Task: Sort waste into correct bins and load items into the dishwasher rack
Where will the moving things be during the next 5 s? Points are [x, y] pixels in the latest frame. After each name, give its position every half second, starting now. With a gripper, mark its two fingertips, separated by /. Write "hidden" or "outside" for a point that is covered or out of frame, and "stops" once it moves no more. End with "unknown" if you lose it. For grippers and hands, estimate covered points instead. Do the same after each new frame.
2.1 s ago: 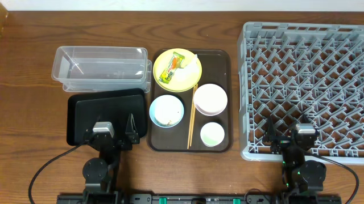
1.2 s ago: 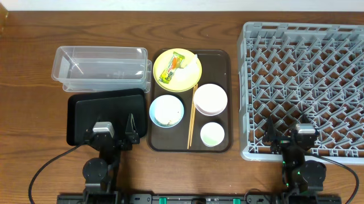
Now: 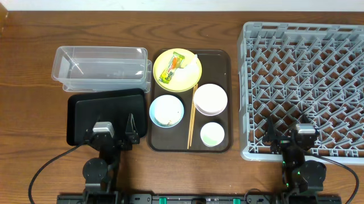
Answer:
robot's left gripper: [101, 117]/[132, 116] [101, 117]/[132, 116] [103, 120]/[133, 119] [101, 115]/[132, 112] [109, 97]/[138, 94] [145, 45]/[173, 55] [174, 57]/[195, 69] [178, 70]/[195, 79] [177, 73]/[191, 80] [182, 75]/[186, 77] [183, 74]/[184, 74]
robot's right gripper: [270, 116]/[301, 116] [270, 116]/[301, 116] [270, 116]/[300, 116] [273, 110]/[305, 112] [272, 103]/[303, 106] stops

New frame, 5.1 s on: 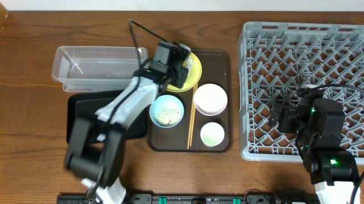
crumpled white napkin: [186, 68] [186, 68] [186, 68] hidden hidden hidden hidden [125, 70] [125, 70] [123, 69] [122, 69]
robot's left gripper: [181, 68]/[182, 68] [147, 55]/[155, 55] [172, 63]/[187, 67] [182, 74]/[194, 78] [186, 78]/[187, 78] [165, 63]/[165, 63] [120, 63]/[130, 58] [150, 58]/[166, 61] [164, 58]/[178, 67] [162, 64]/[175, 72] [164, 74]/[169, 76]

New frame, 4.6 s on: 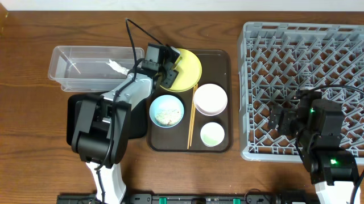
green snack wrapper: [169, 66] hidden [161, 48] [138, 65] [119, 78] stops
light blue bowl: [167, 111] [167, 111] [167, 111] [167, 111] [167, 111] [167, 111] [167, 111] [165, 111] [162, 109] [159, 108] [134, 106]
leftover rice: [167, 116] [167, 116] [167, 116] [167, 116] [167, 116] [167, 116] [167, 116] [166, 116] [163, 115] [159, 114] [130, 112]
robot's left gripper: [161, 66]/[174, 75] [166, 76]/[168, 76] [161, 58]/[161, 58] [119, 62]/[124, 57] [116, 67]/[135, 52] [162, 92]/[183, 89] [177, 109]/[191, 108] [180, 109]/[189, 109] [185, 113]/[186, 113] [176, 104]/[177, 104] [142, 95]/[142, 95]

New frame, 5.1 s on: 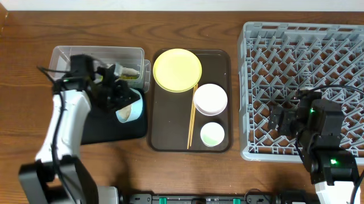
light blue bowl: [129, 105] [130, 103] [125, 103] [123, 103] [122, 103] [132, 104] [157, 103] [167, 106] stops
white cup: [212, 134] [212, 134] [212, 134] [212, 134] [212, 134] [212, 134] [212, 134] [212, 134] [212, 134] [211, 133] [205, 128]
robot's left gripper: [139, 97]/[139, 96] [128, 92]/[128, 92] [117, 89]/[117, 89] [113, 89]/[113, 88] [114, 90]/[114, 90] [135, 94]/[135, 94] [177, 101]/[178, 101] [183, 110]/[187, 111] [183, 103]/[193, 107] [198, 122]/[209, 126] [202, 130]/[203, 130]

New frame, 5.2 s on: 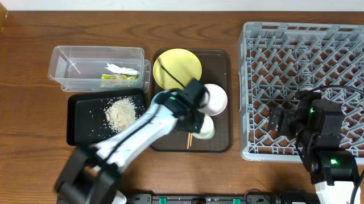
white cup: [202, 126] [190, 71] [212, 83] [219, 90] [222, 91] [222, 92] [236, 90] [259, 87] [282, 92] [301, 107] [296, 109]
robot's left gripper: [197, 125]/[198, 126] [185, 72]/[186, 72] [207, 88]/[207, 88] [214, 94]/[214, 94] [217, 97]/[217, 97] [217, 97]/[217, 97] [211, 96]/[215, 94] [167, 93]/[177, 92] [148, 91]/[159, 90] stops
robot's right gripper: [271, 107]/[302, 110] [246, 103]/[270, 98] [227, 107]/[237, 89] [226, 107]/[230, 85] [220, 106]/[223, 86] [220, 102]/[223, 88] [221, 101]/[226, 90] [240, 96]/[253, 91] [292, 97]/[311, 100] [295, 106]/[313, 110] [290, 106]/[308, 110]

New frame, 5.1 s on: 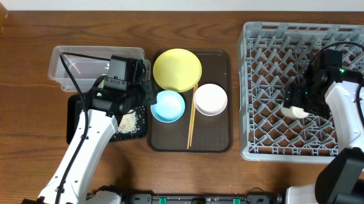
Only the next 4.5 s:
pale pink bowl: [210, 100] [210, 100] [210, 100] [210, 100] [210, 97] [233, 59] [269, 26] [283, 32] [275, 37] [264, 45]
pair of wooden chopsticks: [192, 116] [192, 116] [192, 116] [192, 116] [187, 115] stops
robot's left gripper: [146, 90]/[159, 90] [131, 103]/[148, 100] [106, 107]/[124, 99] [99, 109]/[118, 99] stops
robot's right gripper: [286, 104]/[311, 111] [277, 77]/[302, 83] [221, 77]/[242, 68] [214, 92]/[226, 86] [222, 93]/[222, 93] [251, 45]/[251, 45] [302, 10]/[302, 10] [298, 29]/[298, 29] [286, 34]/[286, 34] [271, 54]/[274, 53]

